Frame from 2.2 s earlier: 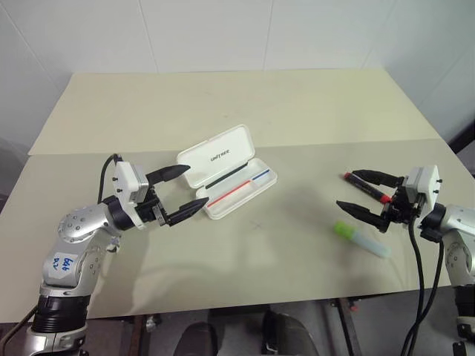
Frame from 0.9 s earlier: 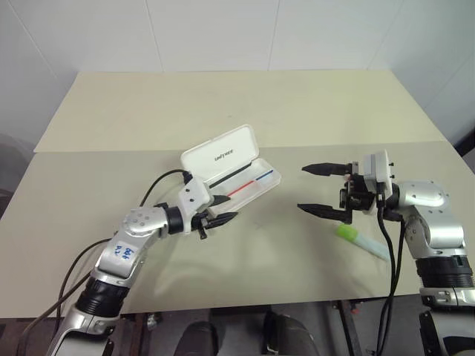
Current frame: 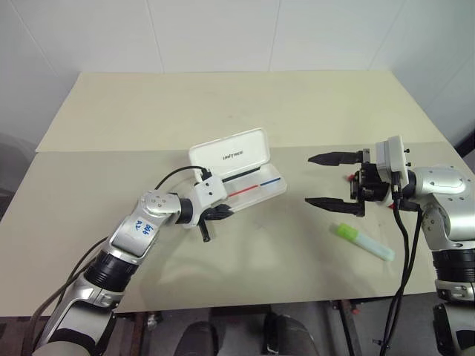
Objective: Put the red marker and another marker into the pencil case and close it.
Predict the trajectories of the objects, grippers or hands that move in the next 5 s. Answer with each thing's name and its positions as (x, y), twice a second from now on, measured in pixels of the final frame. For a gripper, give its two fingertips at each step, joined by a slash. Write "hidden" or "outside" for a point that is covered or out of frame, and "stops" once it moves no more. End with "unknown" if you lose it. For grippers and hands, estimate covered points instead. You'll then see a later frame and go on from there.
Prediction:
white pencil case: (237, 174) (249, 184) (262, 196) (271, 203) (271, 203) (270, 202) (271, 202) (269, 201) (266, 201) stops
red and black marker: (373, 191) (373, 191) (373, 191) (373, 191) (373, 191) (373, 191) (373, 191) (372, 190) (368, 189) (364, 186) (356, 178)
small eraser in blue sleeve: hidden hidden hidden (119, 240) (119, 240) (119, 240) (119, 240) (117, 240) (114, 243) stops
left gripper: (231, 207)/(234, 213) (237, 216)/(240, 225) (245, 227)/(248, 241) (253, 232)/(256, 256) (254, 230)/(260, 257) (256, 228)/(263, 258) (258, 212)/(266, 245) (231, 175)/(239, 216) (206, 160)/(213, 205) (200, 161)/(207, 206) (198, 162)/(206, 206)
right gripper: (308, 160)/(304, 200) (309, 157)/(305, 197) (312, 156)/(306, 196) (314, 155)/(308, 195) (316, 154)/(309, 192) (318, 153)/(311, 190) (323, 153)/(315, 187) (356, 162)/(343, 188) (371, 175)/(353, 193) (364, 179)/(350, 190) (353, 171)/(347, 178)

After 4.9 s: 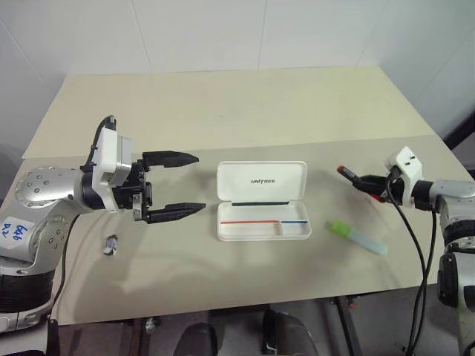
red and black marker: (361, 184) (333, 155) (275, 203) (256, 209) stops
left gripper: (199, 159)/(206, 205) (196, 171)/(203, 213) (192, 175)/(202, 215) (190, 174)/(203, 214) (198, 174)/(211, 214) (211, 176)/(222, 216) (218, 175)/(227, 215) stops
right gripper: (359, 177)/(353, 183) (329, 148)/(325, 159) (269, 198)/(268, 208) (245, 198)/(250, 224) (277, 201)/(276, 233) (340, 216)/(325, 239) (367, 229)/(349, 246) (361, 229)/(350, 240) (355, 229)/(352, 235) (352, 229)/(348, 238) (349, 227)/(344, 238)

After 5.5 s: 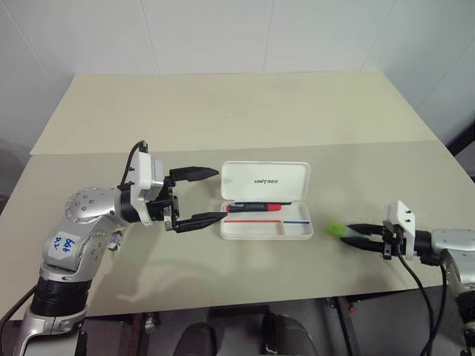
green-capped highlighter: (357, 235) (314, 205) (256, 222) (251, 228) stops
left gripper: (219, 172)/(228, 214) (216, 175)/(225, 217) (205, 177)/(215, 217) (205, 177)/(216, 217) (204, 176)/(215, 216) (203, 177)/(215, 216) (168, 189)/(187, 223) (92, 214)/(133, 226) (72, 244)/(116, 245) (86, 236)/(125, 235) (101, 232)/(123, 231)
right gripper: (346, 225)/(340, 238) (301, 194)/(298, 211) (232, 208)/(241, 228) (238, 220)/(239, 236) (234, 214)/(238, 240) (228, 210)/(235, 248) (247, 184)/(255, 225) (299, 158)/(301, 195) (304, 164)/(308, 198) (299, 175)/(309, 212) (298, 178)/(310, 217)

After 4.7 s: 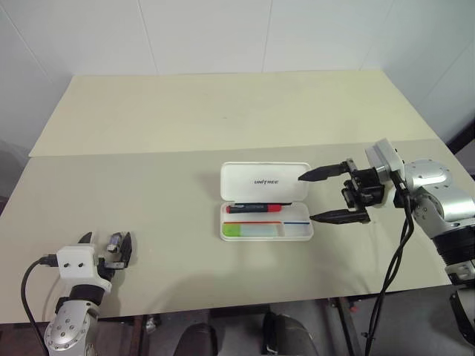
small eraser in blue sleeve: (114, 243) (112, 241) (168, 194) (215, 193) (262, 210) (287, 217) (301, 223) (302, 228) (300, 228) stops
left gripper: (91, 232)/(129, 231) (107, 231)/(120, 230) (175, 184)/(183, 188) (224, 185)/(228, 192) (269, 205)/(273, 212) (296, 213)/(299, 220) (312, 219)/(314, 226) (313, 217)/(319, 245) (294, 203)/(301, 236) (232, 198)/(239, 223) (213, 175)/(218, 186)
right gripper: (298, 179)/(310, 217) (298, 178)/(310, 216) (312, 173)/(318, 210) (342, 180)/(344, 218) (361, 189)/(359, 228) (362, 195)/(359, 234) (358, 198)/(355, 238) (357, 199)/(352, 238) (343, 192)/(339, 230) (332, 185)/(331, 222) (331, 181)/(329, 219)

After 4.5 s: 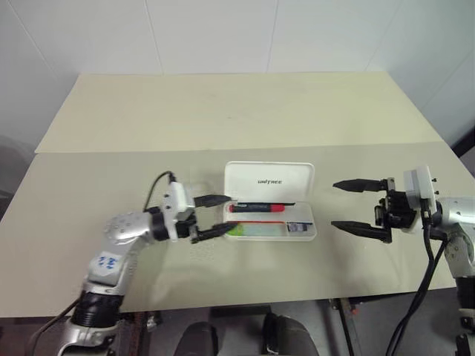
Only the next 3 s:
white pencil case: (269, 202) (270, 202) (271, 205) (272, 215) (272, 221) stops
left gripper: (232, 198)/(239, 223) (213, 175)/(218, 186) (217, 164)/(219, 166) (244, 187)/(245, 189) (258, 218)/(259, 220) (263, 222)/(264, 225) (223, 199)/(227, 213)
right gripper: (332, 185)/(331, 222) (331, 181)/(329, 219) (330, 181)/(328, 218) (329, 182)/(327, 220) (324, 178)/(323, 218) (327, 182)/(325, 221) (334, 186)/(331, 223)

